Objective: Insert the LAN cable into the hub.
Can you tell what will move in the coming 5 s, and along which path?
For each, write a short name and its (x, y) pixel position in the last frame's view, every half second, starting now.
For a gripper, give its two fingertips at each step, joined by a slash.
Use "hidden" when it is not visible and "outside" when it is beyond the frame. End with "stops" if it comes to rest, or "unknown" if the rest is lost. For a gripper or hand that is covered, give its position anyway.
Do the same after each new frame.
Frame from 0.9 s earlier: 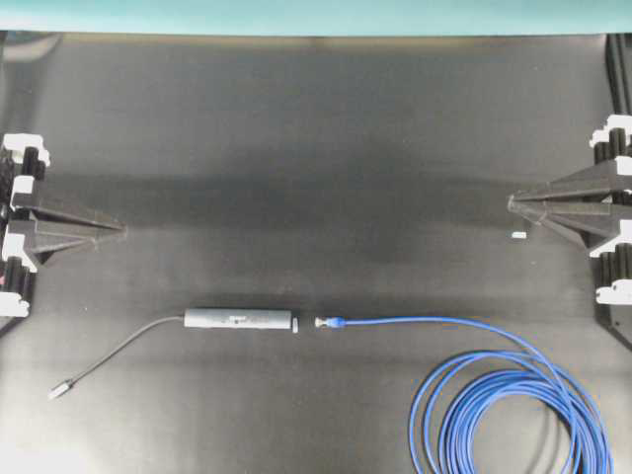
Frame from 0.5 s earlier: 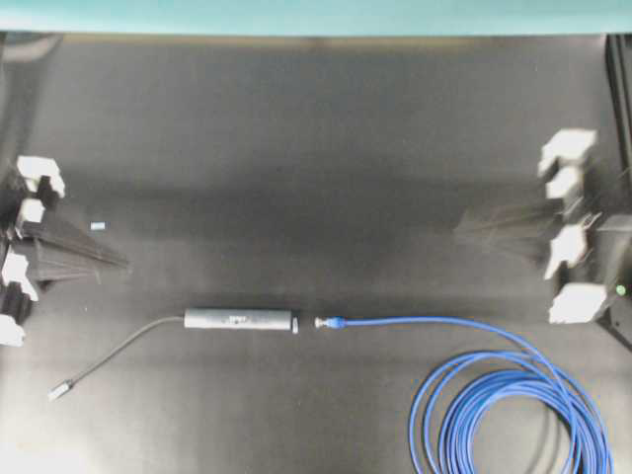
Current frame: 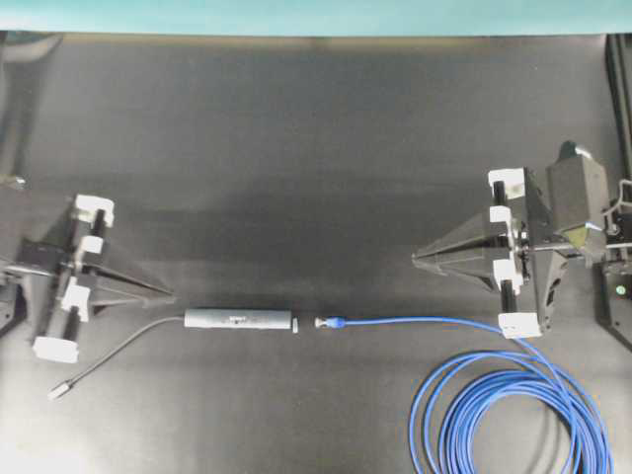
grey USB hub: (238, 319) (238, 319) (238, 319) (238, 319) (243, 316) (243, 319) (243, 321) (243, 324) (243, 324) (241, 313) (245, 305)
blue LAN cable plug: (331, 322) (331, 322) (331, 322) (331, 322) (331, 322) (331, 322) (331, 322) (331, 322) (330, 320) (339, 318) (337, 309)
robot's left gripper: (180, 281)/(178, 288) (200, 262)/(192, 316) (240, 284)/(233, 338) (250, 294)/(244, 344) (255, 309)/(253, 330) (261, 309)/(258, 332) (260, 308)/(257, 330) (259, 307)/(256, 330) (259, 307)/(256, 330) (260, 298)/(258, 321) (265, 289)/(264, 312)
robot's right gripper: (413, 262)/(413, 253) (417, 265)/(417, 256) (427, 263)/(427, 255) (435, 263)/(435, 254) (439, 277)/(439, 269) (389, 332)/(389, 273) (355, 346)/(355, 290) (338, 349)/(339, 296) (339, 331)/(339, 316) (345, 331)/(345, 315) (339, 318)/(339, 302)

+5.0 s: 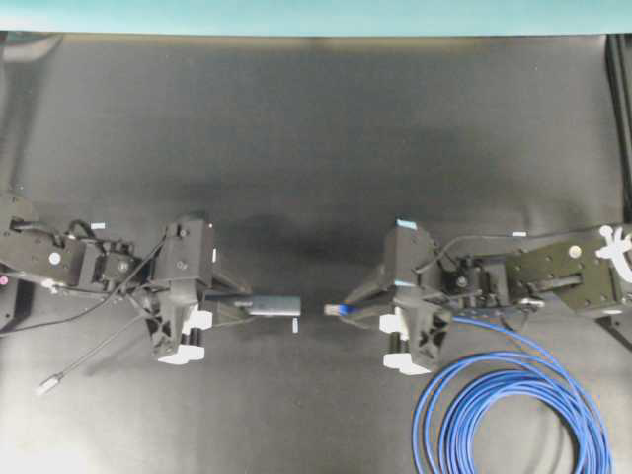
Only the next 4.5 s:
grey USB hub: (245, 305) (250, 304) (250, 306) (251, 308) (254, 308) (260, 307) (262, 308) (261, 309) (252, 312) (252, 314)
blue LAN cable plug: (339, 310) (321, 301) (319, 307) (319, 312) (321, 313) (323, 312) (322, 313) (319, 313) (311, 315) (312, 317)
robot's left gripper: (264, 290)/(263, 313) (268, 288)/(267, 312) (268, 288)/(267, 312) (274, 290)/(272, 314) (280, 291)/(278, 315) (285, 293)/(283, 316) (292, 293)/(290, 316) (288, 293)/(286, 317) (277, 299)/(274, 322) (278, 299)/(275, 322)
robot's right gripper: (341, 318)/(341, 302) (321, 309)/(322, 293) (318, 315)/(319, 299) (316, 319)/(316, 303) (317, 318)/(318, 302) (317, 316)/(318, 300) (313, 317)/(314, 301) (311, 317)/(312, 301) (304, 318)/(304, 302) (303, 323)/(304, 297)

